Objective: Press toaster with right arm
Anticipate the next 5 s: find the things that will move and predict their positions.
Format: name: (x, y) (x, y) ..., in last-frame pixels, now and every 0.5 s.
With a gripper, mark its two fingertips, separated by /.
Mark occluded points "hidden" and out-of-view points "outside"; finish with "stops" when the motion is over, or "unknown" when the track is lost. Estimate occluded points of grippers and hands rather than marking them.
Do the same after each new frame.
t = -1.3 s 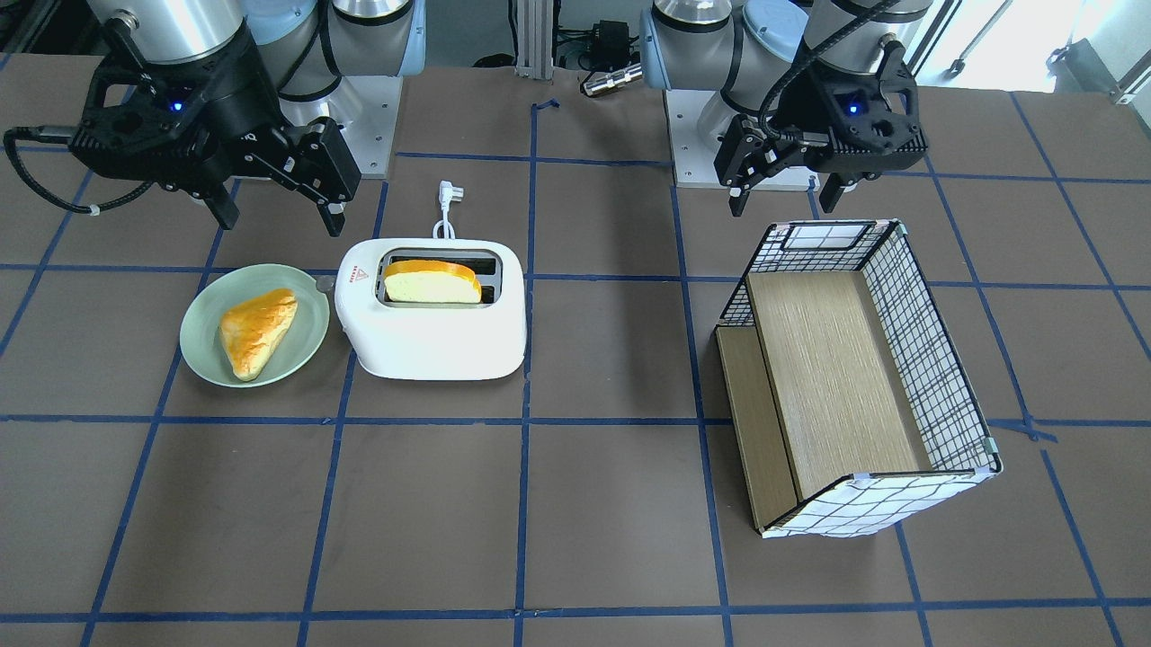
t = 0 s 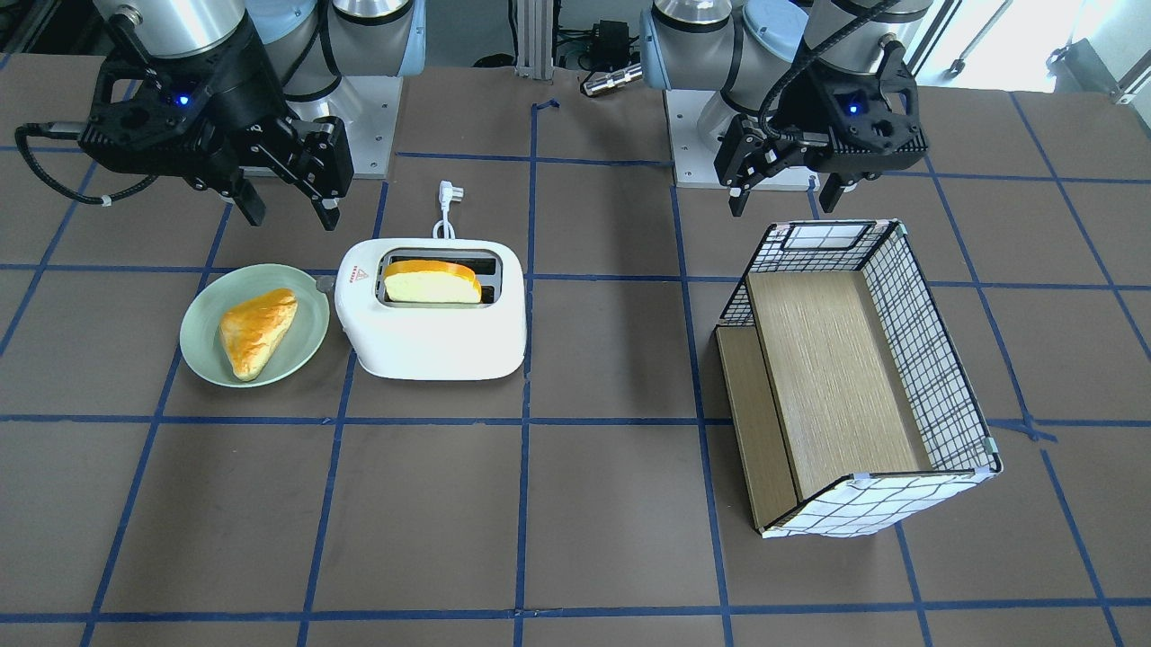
robot's right gripper: (339, 224)/(253, 217) (302, 218)/(298, 217) (280, 213)/(280, 213) (276, 227)/(276, 227) (312, 237)/(312, 237) (323, 252)/(323, 253) (322, 267)/(322, 267) (327, 277)/(327, 278) stops

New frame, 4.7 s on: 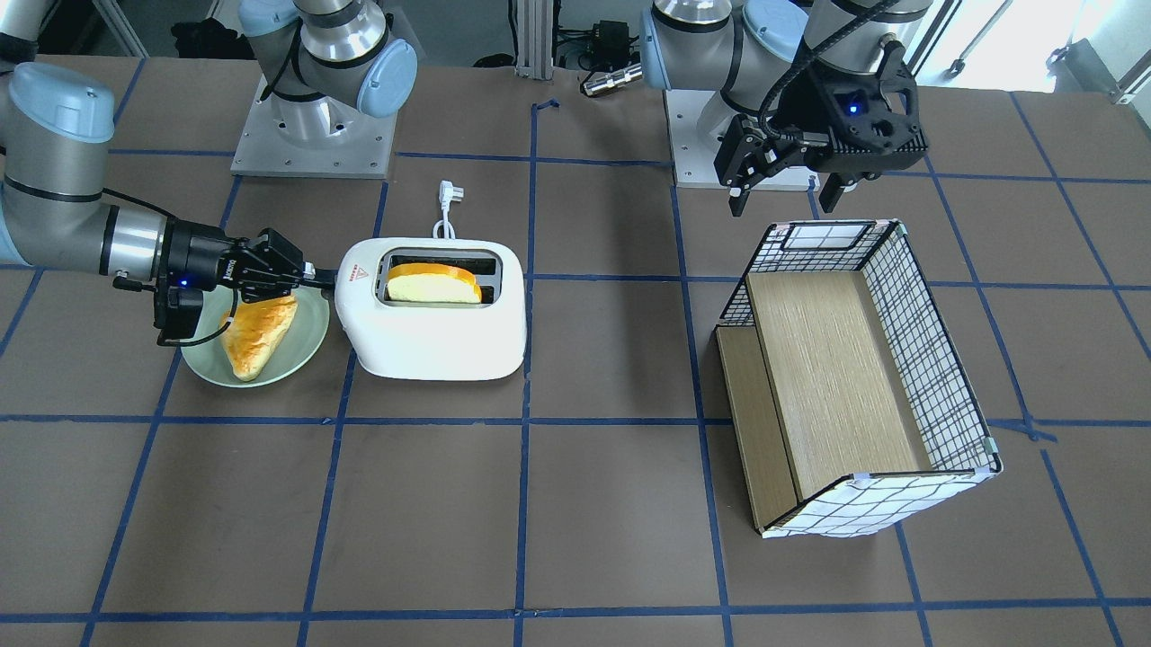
robot's right gripper: (333, 283)/(332, 283) (333, 283)/(332, 283) (338, 284)/(338, 284) (345, 285)/(345, 285) (346, 288)/(346, 289) (345, 290)/(345, 291) (328, 288)/(328, 288) (259, 268)/(258, 268) (193, 242)/(193, 242) (260, 201)/(258, 200) (304, 227)/(252, 218)

